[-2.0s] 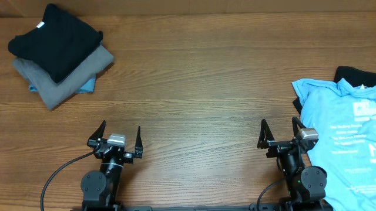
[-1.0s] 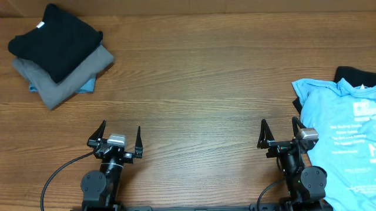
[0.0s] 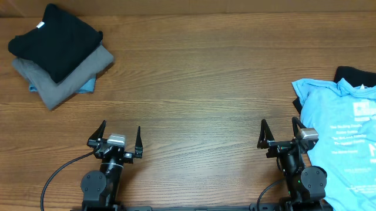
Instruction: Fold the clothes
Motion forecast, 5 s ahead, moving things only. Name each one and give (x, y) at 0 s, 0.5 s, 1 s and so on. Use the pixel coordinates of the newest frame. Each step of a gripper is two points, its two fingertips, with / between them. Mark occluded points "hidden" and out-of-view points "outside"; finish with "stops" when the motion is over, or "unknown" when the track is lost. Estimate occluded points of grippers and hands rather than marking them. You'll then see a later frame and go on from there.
robot's left gripper: (105, 122)/(137, 126) (105, 122)/(137, 126) (105, 122)/(137, 126) (115, 119)/(146, 128) (114, 113)/(146, 124) (114, 78)/(146, 83) (126, 78)/(154, 80) stops
robot's right gripper: (263, 121)/(293, 119) (263, 121)/(293, 119) (263, 121)/(293, 119) (256, 124)/(284, 116) (258, 125)/(287, 115) (255, 92)/(284, 92) (262, 70)/(288, 78) (303, 70)/(324, 88) (302, 88)/(316, 100) (311, 100)/(311, 100) (304, 74)/(304, 74)

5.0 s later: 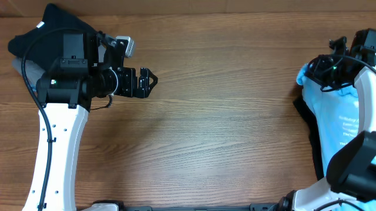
light blue printed t-shirt: (347, 135) (310, 123) (283, 131) (283, 131) (282, 131) (275, 129) (247, 125) (208, 119) (208, 119) (208, 119) (201, 115)
loose black garment: (344, 134) (337, 135) (331, 136) hidden hidden hidden hidden (331, 136) stops
robot's left gripper: (126, 76)/(154, 79) (114, 72)/(143, 73) (99, 62)/(132, 63) (176, 74)/(200, 85) (197, 94)/(214, 107) (195, 103)/(195, 103) (133, 84)/(133, 84) (99, 76)/(116, 77) (164, 54)/(178, 61) (180, 58)/(194, 68) (175, 63)/(175, 64)
robot's right gripper: (304, 74)/(304, 74) (212, 73)/(214, 73) (180, 91)/(202, 86) (250, 50)/(277, 52) (252, 61)/(279, 63) (253, 61)/(280, 63) (255, 60)/(282, 62) (252, 57)/(282, 61) (236, 61)/(261, 66) (234, 65)/(260, 70) (233, 61)/(258, 66)

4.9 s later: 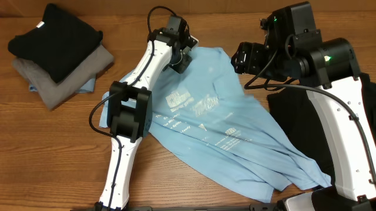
light blue printed t-shirt: (207, 117) (178, 108) (169, 105) (169, 105) (169, 105) (169, 105) (169, 105) (169, 105) (174, 101) (189, 92) (193, 90)
loose black garment: (331, 136) (331, 136) (331, 136) (331, 136) (341, 137) (349, 140) stops
robot's left gripper: (178, 64)/(180, 66) (118, 51)/(118, 51) (92, 33)/(111, 30) (89, 21)/(112, 20) (77, 11)/(104, 11) (78, 11)/(106, 11) (63, 6)/(100, 9) (62, 7)/(102, 11) (70, 15)/(107, 17) (76, 15)/(113, 18) (66, 14)/(107, 20)
robot's right gripper: (233, 62)/(259, 67) (234, 61)/(262, 66) (270, 73)/(293, 85) (269, 93)/(289, 105) (294, 101)/(309, 114) (340, 119)/(350, 140) (300, 76)/(317, 93) (260, 106)/(272, 116) (270, 87)/(270, 87) (302, 33)/(315, 53) (280, 95)/(296, 112)

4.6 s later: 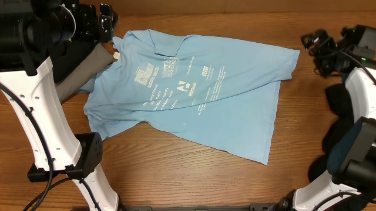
light blue printed t-shirt: (193, 90) (193, 90) (193, 90) (194, 91) (207, 97) (207, 97) (207, 97) (207, 98) (202, 105) (199, 109) (199, 109)
robot's left gripper: (76, 15)/(114, 18) (59, 15)/(103, 21) (54, 15)/(100, 22) (54, 15)/(100, 22) (55, 16)/(101, 23) (69, 63)/(107, 62) (115, 129)/(137, 123) (134, 149)/(137, 147) (108, 159)/(110, 158) (94, 153)/(107, 143) (92, 113)/(111, 105)
robot's right gripper: (301, 44)/(314, 63) (270, 105)/(288, 122) (250, 141)/(268, 156) (267, 150)/(267, 151) (307, 155)/(307, 155) (307, 154)/(308, 156) (308, 152)/(310, 155) (308, 151)/(310, 154) (307, 152)/(308, 154) (301, 124)/(307, 133) (276, 113)/(284, 123)

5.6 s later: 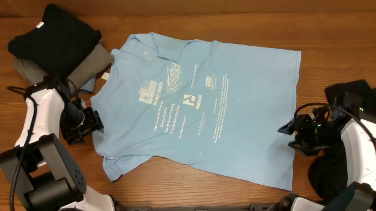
light blue printed t-shirt: (199, 109) (199, 109) (199, 109) (199, 109) (199, 109) (199, 109) (198, 107) (197, 101) (196, 96) stops
robot's left gripper: (85, 142)/(103, 132) (88, 138)/(101, 130) (95, 132)/(99, 130) (97, 132)/(98, 131) (97, 132)/(99, 130) (97, 132)/(100, 130) (98, 127)/(98, 127) (94, 113)/(94, 113) (96, 108)/(96, 108) (91, 110)/(91, 110) (88, 129)/(102, 121)
robot's right gripper: (279, 131)/(289, 144) (284, 137)/(295, 151) (284, 138)/(295, 153) (277, 157)/(285, 170) (271, 174)/(276, 185) (269, 180)/(270, 181) (277, 167)/(277, 167) (282, 146)/(282, 146) (281, 124)/(281, 124) (282, 118)/(282, 118) (282, 120)/(282, 121)

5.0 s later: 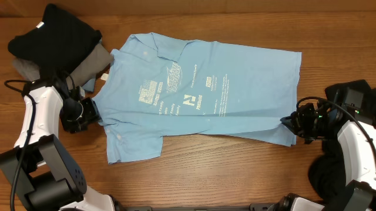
light blue printed t-shirt: (196, 94) (196, 94) (197, 95) (196, 94) (198, 90) (200, 87) stops
robot's left gripper: (88, 129)/(102, 121) (103, 135)/(111, 131) (108, 137)/(108, 137) (101, 126)/(101, 126) (97, 111)/(97, 111) (101, 96)/(101, 96) (102, 88)/(103, 88) (104, 88)/(107, 87) (101, 95)/(117, 90) (127, 104)/(143, 102) (139, 114)/(148, 115)
robot's right gripper: (282, 120)/(282, 121) (282, 121)/(282, 121) (281, 122)/(281, 122) (282, 123)/(282, 123) (283, 117)/(283, 117) (281, 107)/(281, 107) (280, 105)/(280, 106) (282, 104)/(283, 105) (278, 110)/(283, 117) (275, 114)/(280, 121) (275, 113)/(280, 120)

